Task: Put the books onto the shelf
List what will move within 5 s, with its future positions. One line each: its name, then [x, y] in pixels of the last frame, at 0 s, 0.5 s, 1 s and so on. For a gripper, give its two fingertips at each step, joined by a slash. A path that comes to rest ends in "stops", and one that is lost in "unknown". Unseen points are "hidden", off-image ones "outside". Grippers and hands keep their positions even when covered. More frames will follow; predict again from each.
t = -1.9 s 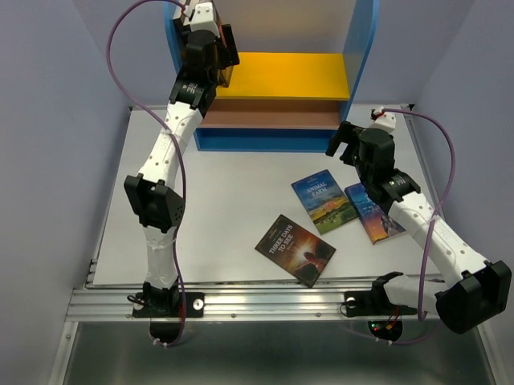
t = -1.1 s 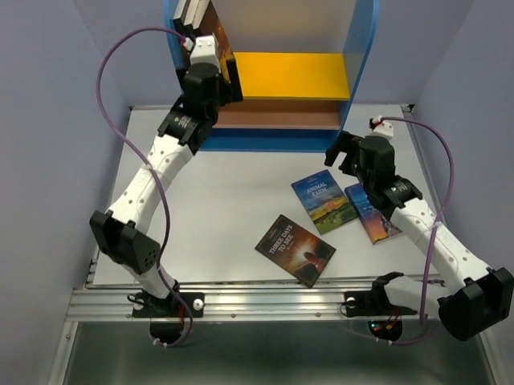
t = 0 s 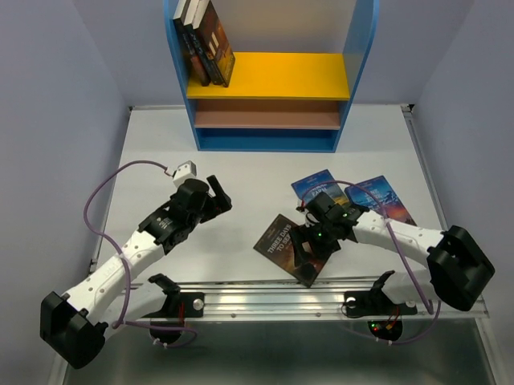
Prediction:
dark brown Three Days to See book: [293, 249] [259, 233] [250, 225] [246, 220] [246, 219] [241, 220] [236, 221] [238, 218] [239, 216] stops
robot's left gripper: [205, 209]/[229, 199] [207, 213]/[230, 201] [214, 235]/[234, 221] [223, 246]/[240, 231] [217, 224]/[233, 207] [221, 215]/[238, 200] [208, 228]/[225, 210] [215, 224]/[226, 213] [218, 221]/[223, 216] stops
robot's right gripper: [294, 265]/[316, 258] [262, 236]/[284, 234] [251, 209]/[273, 208] [241, 199]/[262, 195] [251, 217]/[270, 212] [250, 219]/[267, 218] [247, 219]/[263, 219] [247, 221]/[262, 220] [250, 218]/[261, 218] [250, 215]/[254, 215] [259, 215]/[263, 215]

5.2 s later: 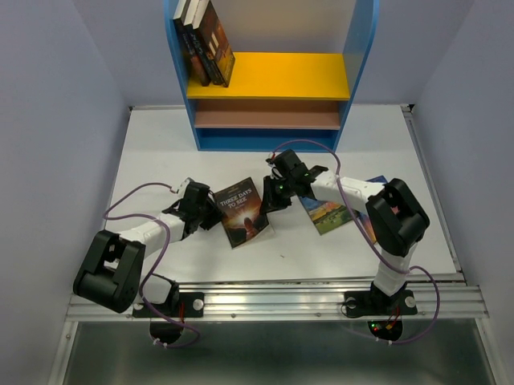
dark brown Three Days to See book: [243, 213] [242, 213] [242, 202] [245, 189] [248, 184] [246, 170] [243, 118] [240, 66] [237, 40] [228, 41] [219, 41]
robot's left gripper: [220, 219]/[225, 214] [220, 219]/[225, 214] [217, 219]/[233, 204] [225, 211]/[238, 199] [235, 204]/[244, 197] [240, 193]/[240, 193] [235, 172]/[236, 172] [239, 93]/[241, 94] [238, 58]/[240, 58] [228, 57]/[231, 57] [219, 60]/[221, 59]
robot's right gripper: [259, 212]/[262, 212] [255, 217]/[259, 218] [254, 206]/[254, 206] [256, 191]/[257, 191] [261, 188]/[261, 188] [264, 189]/[264, 189] [272, 175]/[290, 178] [317, 157]/[344, 162] [313, 162]/[341, 166] [309, 162]/[336, 165] [307, 162]/[334, 165]

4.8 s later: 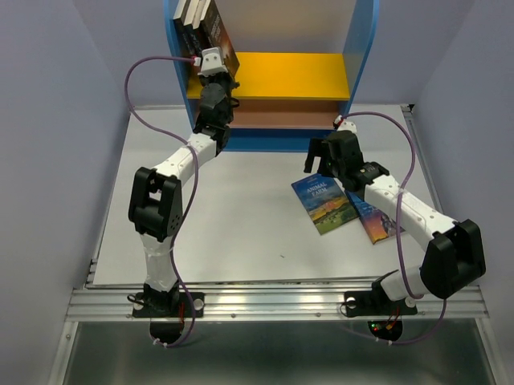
robot's left gripper: [220, 59]/[222, 58] [218, 61]/[220, 60] [214, 66]/[230, 60] [215, 75]/[234, 67] [213, 68]/[221, 65] [214, 56]/[214, 56] [233, 83]/[233, 83] [231, 91]/[231, 91] [230, 87]/[230, 87] stops
robot's right gripper: [308, 162]/[335, 165] [306, 162]/[333, 165] [306, 162]/[333, 165] [305, 162]/[332, 164] [303, 164]/[330, 165] [304, 166]/[331, 166] [305, 168]/[332, 167] stops

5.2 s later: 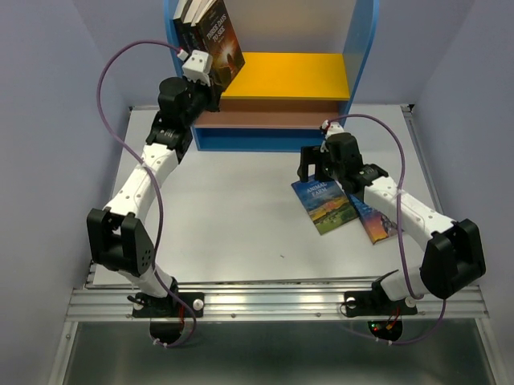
blue and green Animal Farm book: [324, 201] [324, 201] [324, 201] [324, 201] [322, 203] [316, 206] [309, 209] [292, 212] [294, 212] [304, 214] [278, 243]
robot's left gripper: [222, 85]/[222, 85] [219, 83]/[219, 83] [218, 85]/[218, 85] [196, 117]/[223, 115] [214, 181]/[237, 176] [221, 187]/[242, 181] [229, 199]/[249, 192] [246, 220]/[266, 213] [272, 208]/[287, 205] [284, 221]/[294, 216] [297, 208]/[303, 204]
robot's right gripper: [300, 171]/[326, 168] [300, 167]/[326, 164] [301, 166]/[327, 163] [308, 170]/[335, 170] [326, 188]/[351, 194] [322, 188]/[345, 194] [306, 198]/[327, 204] [293, 206]/[312, 213] [294, 204]/[313, 212] [300, 195]/[317, 203] [292, 216]/[304, 222]

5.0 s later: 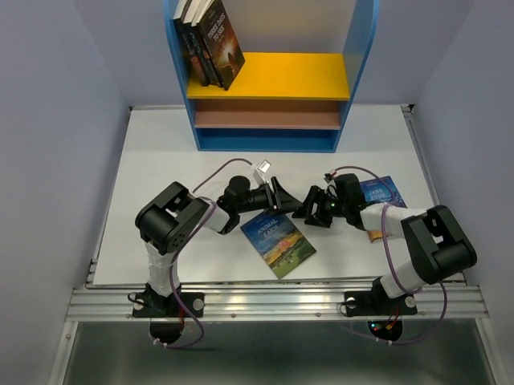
blue and green Animal Farm book: [278, 243] [277, 243] [282, 242] [279, 241] [274, 243] [267, 244] [265, 232] [267, 223] [271, 220] [271, 224] [271, 228]
robot's left gripper: [297, 208]/[303, 204] [270, 204]/[284, 200] [264, 237]/[264, 237] [269, 235]/[269, 235] [267, 233]/[267, 233] [266, 231]/[266, 231] [249, 222]/[269, 216] [230, 216]/[248, 207] [243, 226]/[257, 220] [261, 227]/[268, 220] [260, 235]/[260, 234]
robot's right gripper: [292, 216]/[304, 222] [292, 221]/[308, 225] [280, 227]/[295, 228] [282, 225]/[290, 225] [282, 229]/[287, 230] [284, 234]/[285, 235] [278, 221]/[278, 221] [278, 214]/[278, 214] [283, 209]/[283, 209] [284, 210]/[285, 210] [285, 216]/[285, 216]

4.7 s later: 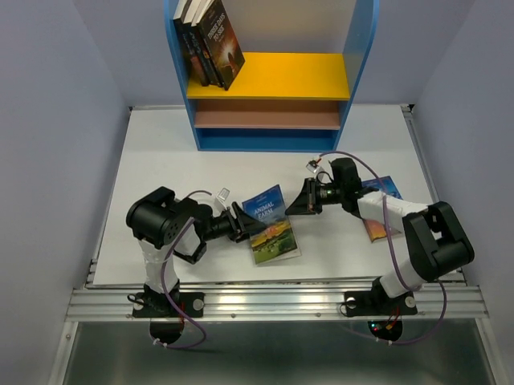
blue and green Animal Farm book: [271, 225] [271, 229] [276, 220] [275, 144] [265, 64] [248, 43] [240, 43] [230, 43] [226, 43] stops
robot's left gripper: [260, 231]/[265, 225] [259, 235]/[260, 234] [267, 221]/[268, 221] [266, 156]/[267, 157] [258, 73]/[261, 74] [244, 57]/[246, 57] [234, 54]/[237, 55] [224, 53]/[226, 53] [215, 56]/[232, 54] [203, 54]/[231, 50] [207, 90]/[237, 87]
robot's right gripper: [285, 212]/[285, 212] [285, 215]/[286, 217] [295, 190]/[316, 193] [328, 167]/[355, 172] [337, 165]/[365, 171] [334, 170]/[361, 175] [333, 172]/[360, 176] [331, 174]/[359, 178] [330, 174]/[358, 178] [329, 174]/[356, 178] [341, 177]/[368, 186]

